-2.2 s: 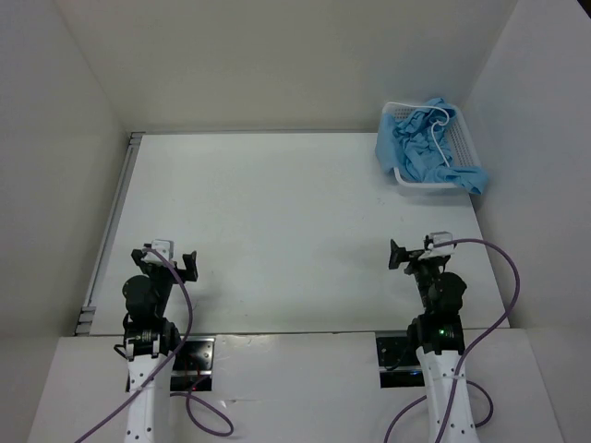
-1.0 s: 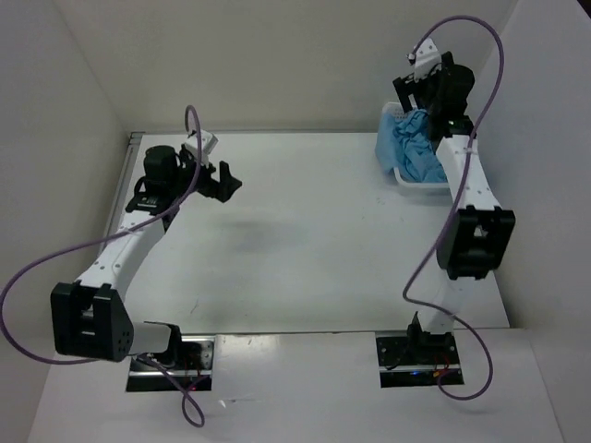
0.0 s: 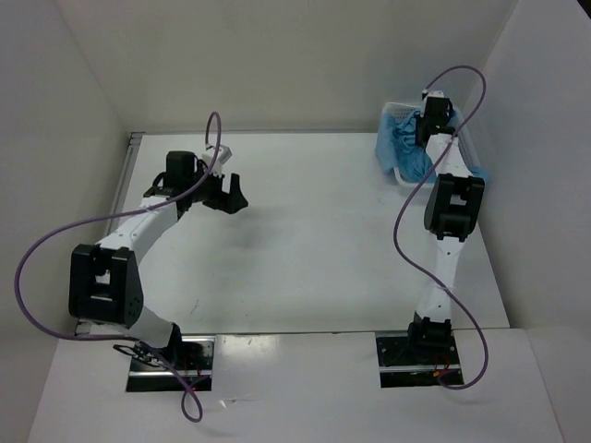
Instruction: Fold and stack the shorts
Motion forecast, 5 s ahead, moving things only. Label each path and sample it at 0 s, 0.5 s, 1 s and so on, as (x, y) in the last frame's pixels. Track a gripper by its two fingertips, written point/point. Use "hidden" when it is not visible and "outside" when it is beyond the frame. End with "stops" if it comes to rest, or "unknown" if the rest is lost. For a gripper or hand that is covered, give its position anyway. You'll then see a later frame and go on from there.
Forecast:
blue drawstring shorts: (423, 148) (367, 153) (277, 196) (250, 233) (250, 233) (248, 235) (242, 240) (234, 246) (241, 245) (266, 236) (277, 231)
robot's left gripper: (226, 194)/(247, 203) (198, 186)/(225, 197) (167, 181)/(199, 188) (242, 237)/(260, 253) (272, 274)/(281, 287) (267, 270)/(278, 285) (263, 269)/(276, 287) (259, 268)/(273, 286) (256, 268)/(271, 286) (263, 276)/(278, 295) (275, 287)/(275, 287)
robot's right gripper: (425, 139)/(425, 139) outside (277, 126)/(304, 113) (313, 181)/(331, 173) (296, 196)/(311, 192) (287, 204)/(301, 203) (277, 217)/(291, 217) (265, 229)/(283, 225) (285, 222)/(285, 222) (347, 206)/(349, 205) (330, 216)/(349, 209)

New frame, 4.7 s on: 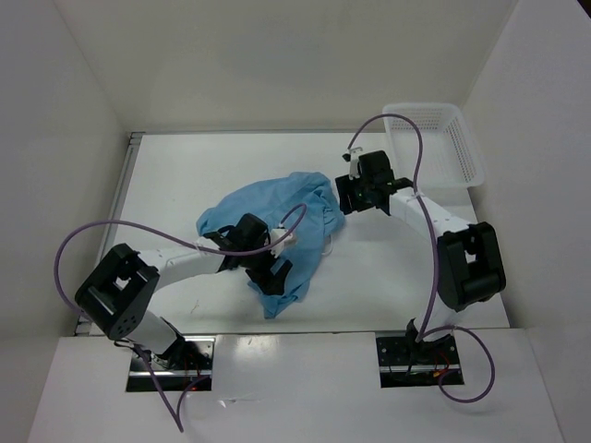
blue drawstring shorts: (277, 232) (276, 231) (265, 206) (261, 195) (271, 200) (267, 207) (267, 208) (267, 206) (265, 204) stops
robot's left gripper: (268, 274)/(283, 292) (269, 283)/(269, 283) (241, 247)/(241, 247) (183, 163)/(183, 163) (186, 171)/(186, 171) (201, 133)/(210, 135) (210, 208)/(227, 212) (219, 254)/(225, 256) (204, 237)/(204, 237) (181, 215)/(196, 214) (189, 224)/(206, 223)
robot's right gripper: (341, 208)/(358, 202) (324, 225)/(345, 221) (328, 204)/(328, 204) (331, 139)/(333, 138) (341, 164)/(342, 162) (320, 119)/(344, 112) (329, 181)/(351, 173) (326, 205)/(345, 196) (336, 203)/(336, 203) (332, 215)/(332, 215) (333, 217)/(333, 217)

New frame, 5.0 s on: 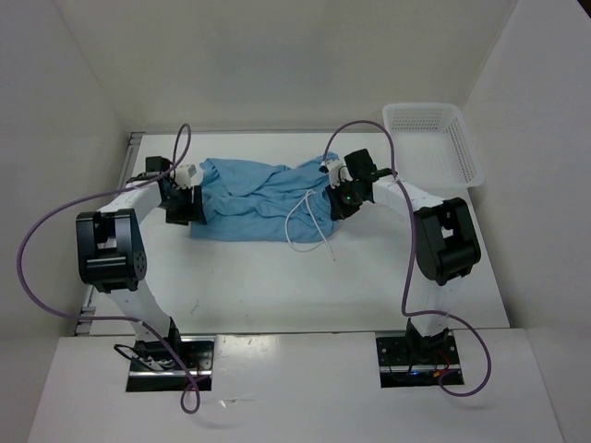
blue drawstring shorts: (264, 202) (264, 202) (264, 202) (265, 195) (269, 175) (280, 236) (279, 243) (279, 243) (279, 243) (278, 242) (273, 238)
robot's left gripper: (189, 224)/(206, 223) (191, 229)/(205, 227) (188, 240)/(202, 239) (198, 199)/(198, 199) (178, 184)/(178, 184) (195, 277)/(196, 277) (178, 240)/(196, 241) (262, 187)/(276, 193) (281, 202)/(282, 202) (253, 173)/(253, 173) (212, 145)/(212, 145)
robot's right gripper: (333, 217)/(333, 217) (333, 219)/(333, 219) (335, 218)/(335, 218) (327, 181)/(327, 181) (348, 184)/(348, 184) (367, 268)/(367, 268) (360, 249)/(371, 225) (345, 185)/(359, 178) (352, 187)/(369, 181) (356, 198)/(356, 198) (352, 163)/(352, 163)

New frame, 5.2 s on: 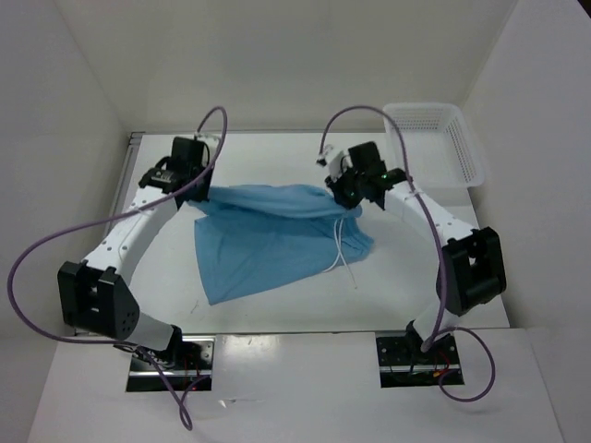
blue drawstring shorts: (271, 236) (270, 246) (270, 249) (269, 245) (275, 241) (282, 244) (279, 247) (275, 246) (276, 224) (277, 207) (277, 207)
robot's left gripper: (200, 193)/(200, 193) (199, 259)/(199, 259) (199, 259)/(199, 259) (192, 251)/(192, 251) (194, 213)/(194, 213) (215, 290)/(217, 292) (199, 251)/(208, 253) (200, 242)/(209, 242) (209, 200)/(210, 200) (189, 217)/(201, 215) (198, 231)/(208, 229)
robot's right gripper: (337, 201)/(340, 198) (339, 219)/(353, 208) (334, 231)/(349, 222) (332, 221)/(332, 221) (344, 176)/(344, 176) (363, 229)/(363, 229) (361, 241)/(377, 222) (360, 249)/(376, 240) (359, 235)/(361, 235) (355, 223)/(357, 223) (354, 223)/(356, 222)

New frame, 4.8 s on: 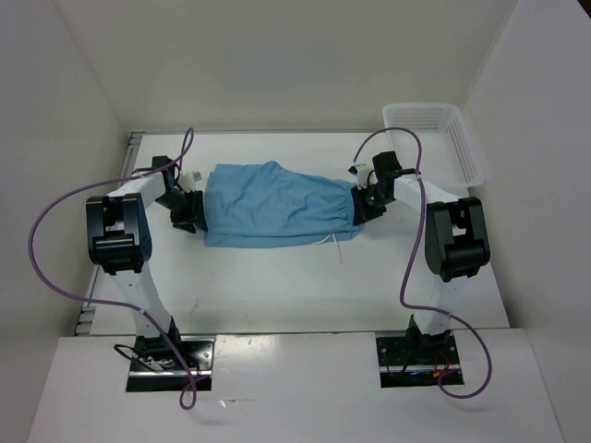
robot's left gripper: (196, 231)/(207, 229) (198, 230)/(208, 228) (204, 226)/(204, 226) (201, 204)/(201, 204) (206, 254)/(206, 254) stops
robot's right gripper: (354, 223)/(356, 223) (355, 224)/(357, 224) (355, 225)/(357, 224) (355, 225)/(357, 224) (355, 225)/(357, 224) (351, 226)/(365, 219) (352, 222)/(364, 216) (354, 225)/(354, 225) (368, 218)/(368, 218) (359, 242)/(376, 233) (345, 237)/(364, 236)

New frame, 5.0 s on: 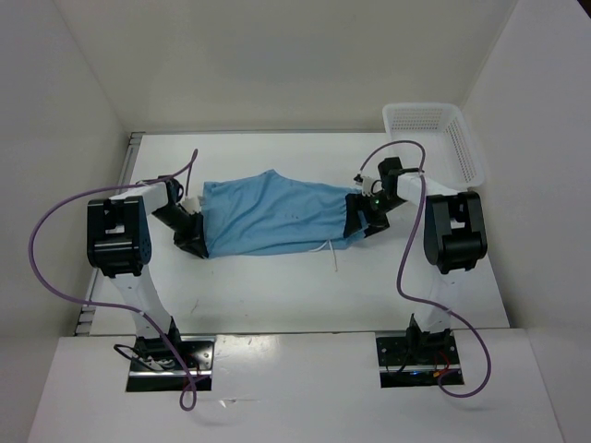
blue drawstring shorts: (277, 215) (275, 215) (286, 206) (312, 197) (292, 209) (287, 211) stops
robot's left gripper: (205, 257)/(207, 256) (201, 257)/(206, 256) (200, 223)/(208, 221) (235, 197)/(243, 197) (246, 194)/(246, 194) (243, 192)/(246, 192) (222, 161)/(231, 162) (275, 225)/(284, 229) (272, 227)/(282, 233) (271, 221)/(281, 226) (275, 225)/(280, 227)
robot's right gripper: (344, 236)/(363, 236) (353, 235)/(354, 235) (372, 201)/(374, 200) (370, 174)/(372, 173) (303, 207)/(303, 204) (254, 218)/(261, 197) (299, 201)/(309, 189) (332, 207)/(346, 198) (331, 212)/(346, 203) (331, 215)/(346, 207) (328, 221)/(342, 213)

